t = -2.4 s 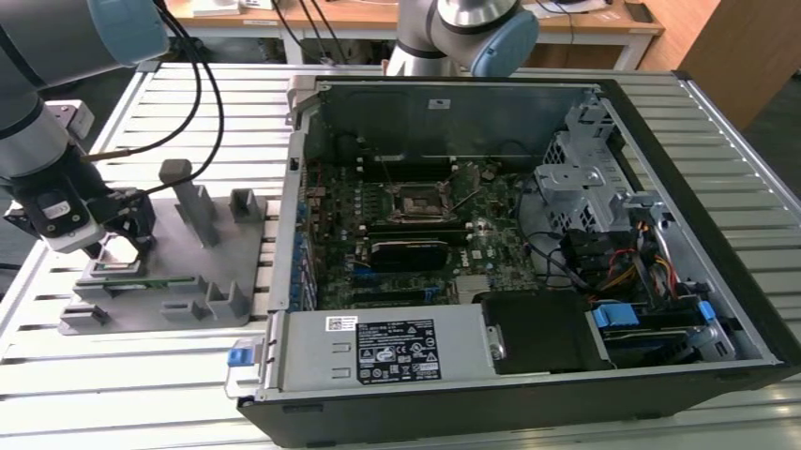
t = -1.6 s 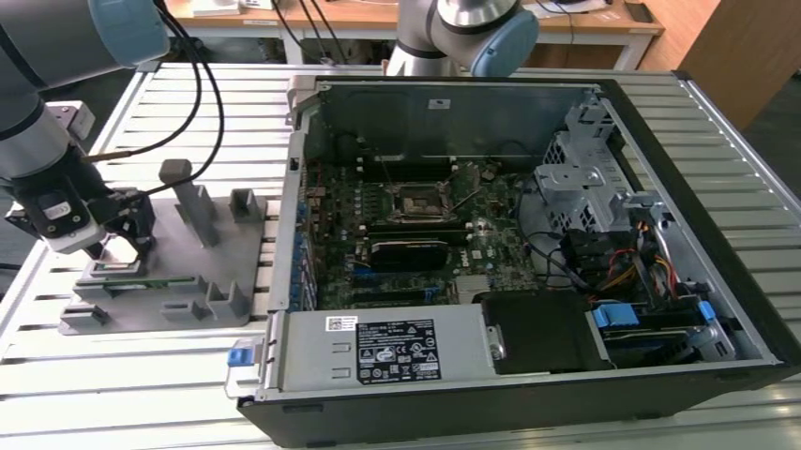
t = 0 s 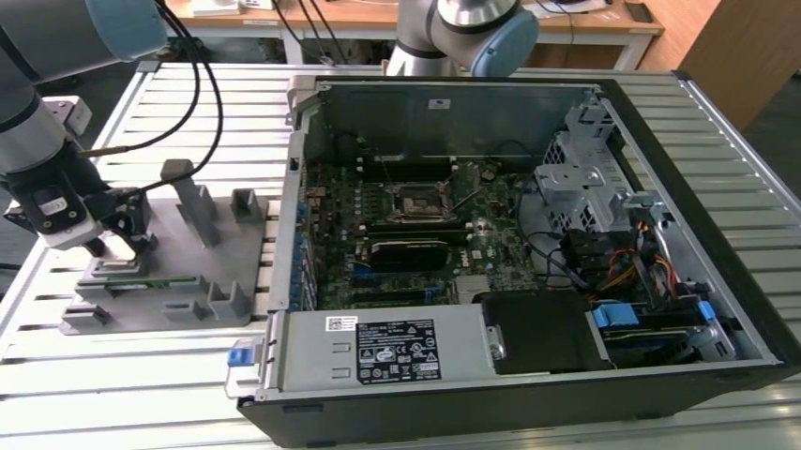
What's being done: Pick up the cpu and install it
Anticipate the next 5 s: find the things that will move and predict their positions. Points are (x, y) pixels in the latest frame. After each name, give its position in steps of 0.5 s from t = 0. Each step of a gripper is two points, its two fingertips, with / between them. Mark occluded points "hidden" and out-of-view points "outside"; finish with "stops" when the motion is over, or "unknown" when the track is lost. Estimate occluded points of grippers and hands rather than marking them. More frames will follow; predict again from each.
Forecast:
square silver CPU: (118, 250) (116, 248) (115, 246) (113, 244) (112, 242) (109, 239) (108, 238) (106, 235) (105, 233) stops
gripper: (140, 254)/(105, 257) (140, 254)/(104, 256) (138, 251)/(103, 254) (137, 250)/(101, 253) (136, 249)/(100, 252) (135, 247)/(98, 249) (133, 244)/(96, 247) (131, 242)/(94, 245) (130, 241)/(93, 243) stops

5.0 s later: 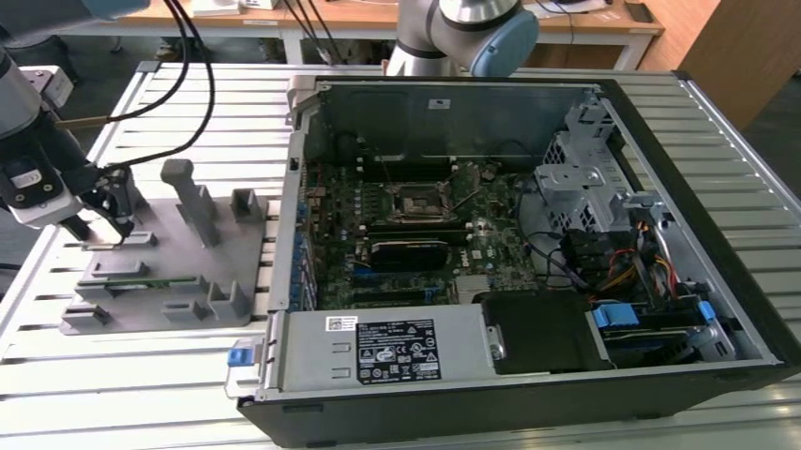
square silver CPU: (101, 230) (98, 225) (94, 221) (91, 216) (88, 211) (84, 206) (80, 201) (77, 196) (69, 187) (61, 179) (55, 172)
gripper: (128, 237)/(90, 240) (124, 233)/(86, 236) (121, 228)/(82, 231) (117, 223)/(78, 226) (114, 218)/(75, 221) (111, 213)/(71, 216) (108, 208)/(67, 211) (104, 202)/(62, 205) (98, 194)/(56, 197) (92, 185)/(49, 188) (87, 178)/(43, 181)

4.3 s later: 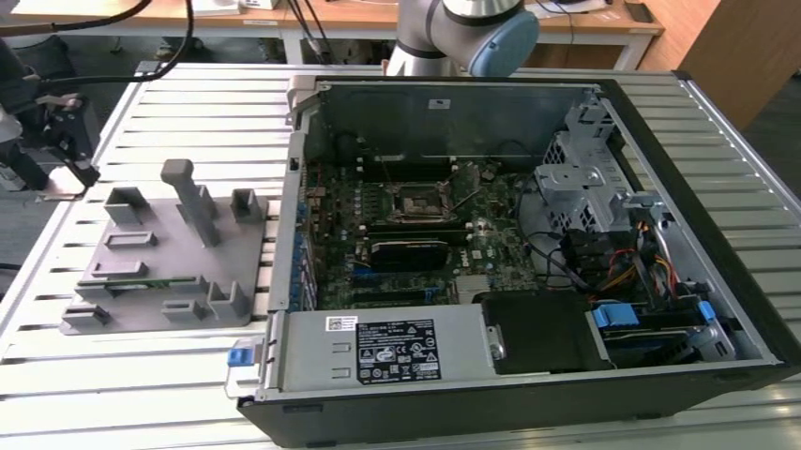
square silver CPU: (64, 183) (58, 175) (51, 167) (44, 158) (38, 149) (31, 140) (29, 134) (34, 133) (45, 132) (58, 132) (71, 132)
gripper: (94, 188)/(51, 191) (89, 181)/(46, 184) (84, 173)/(39, 176) (79, 165)/(33, 168) (73, 157)/(27, 159) (67, 147)/(20, 150) (65, 141)/(16, 144) (72, 140)/(24, 143) (81, 140)/(33, 142) (93, 139)/(46, 142) (105, 138)/(58, 141)

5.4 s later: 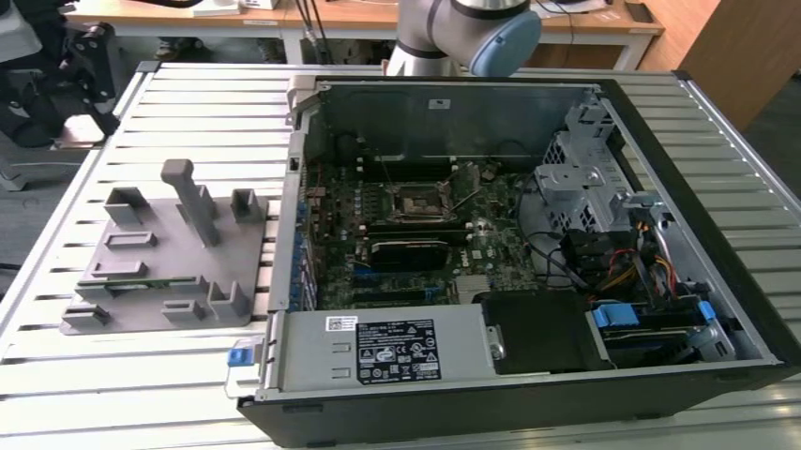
square silver CPU: (81, 131) (96, 130) (110, 130) (125, 129) (138, 129) (152, 128) (165, 128) (179, 128) (194, 127) (210, 126) (225, 125)
gripper: (115, 138)/(69, 140) (129, 137)/(83, 139) (143, 136)/(97, 139) (156, 135)/(111, 138) (169, 135)/(124, 137) (183, 134)/(138, 136) (195, 133)/(151, 136) (208, 133)/(164, 135) (221, 132)/(177, 134) (238, 132)/(195, 134) (253, 131)/(210, 133)

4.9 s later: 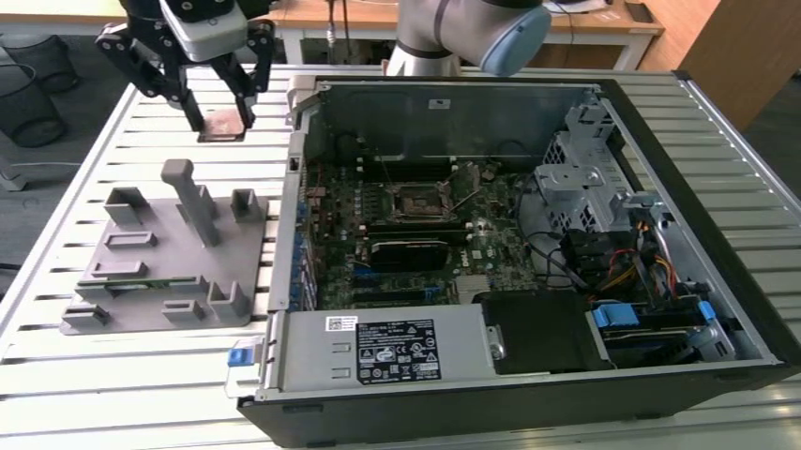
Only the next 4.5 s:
square silver CPU: (223, 125) (236, 124) (249, 123) (261, 123) (273, 122) (286, 121) (298, 120) (310, 119) (321, 119) (333, 118)
gripper: (250, 131)/(207, 133) (263, 131)/(220, 133) (276, 130)/(233, 132) (289, 129)/(246, 131) (300, 129)/(258, 131) (312, 128)/(270, 130) (324, 127)/(282, 129) (335, 126)/(294, 128) (347, 125)/(306, 127) (357, 124)/(317, 126)

